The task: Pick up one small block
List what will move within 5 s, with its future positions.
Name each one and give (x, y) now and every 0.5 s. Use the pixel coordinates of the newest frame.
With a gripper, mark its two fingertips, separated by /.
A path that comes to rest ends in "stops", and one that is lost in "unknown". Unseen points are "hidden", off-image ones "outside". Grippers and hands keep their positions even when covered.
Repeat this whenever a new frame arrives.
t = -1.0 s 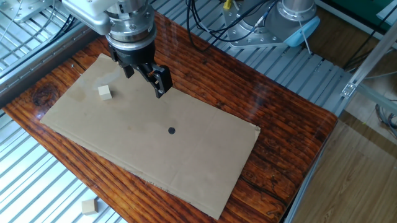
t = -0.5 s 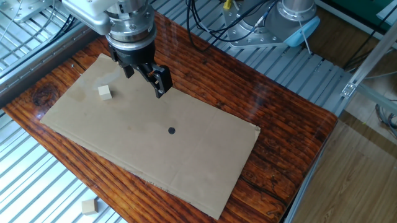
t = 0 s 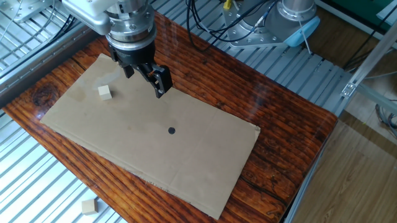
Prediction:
gripper: (158, 93)/(131, 74) (149, 90)/(149, 90) (154, 103)/(153, 102) (147, 82)/(146, 82) (139, 77)/(138, 77) (140, 84)/(139, 83) (139, 84)/(118, 74) (122, 73)/(92, 65) (111, 65)/(79, 63) (114, 72)/(84, 74) (119, 79)/(89, 81)

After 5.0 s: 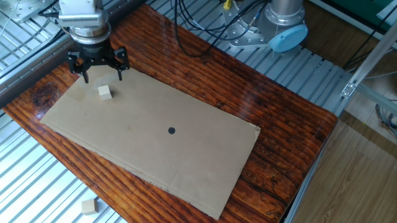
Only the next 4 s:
small wooden cube: (105, 93) (105, 93) (105, 93) (105, 93) (105, 93) (106, 92) (113, 94) (120, 102) (122, 106)
gripper: (119, 79)/(89, 81) (115, 79)/(83, 79) (115, 86)/(84, 88) (117, 87)/(88, 91) (117, 91)/(94, 94) (107, 96)/(107, 96) (116, 95)/(116, 95) (121, 104)/(120, 104) (127, 110)/(126, 109)

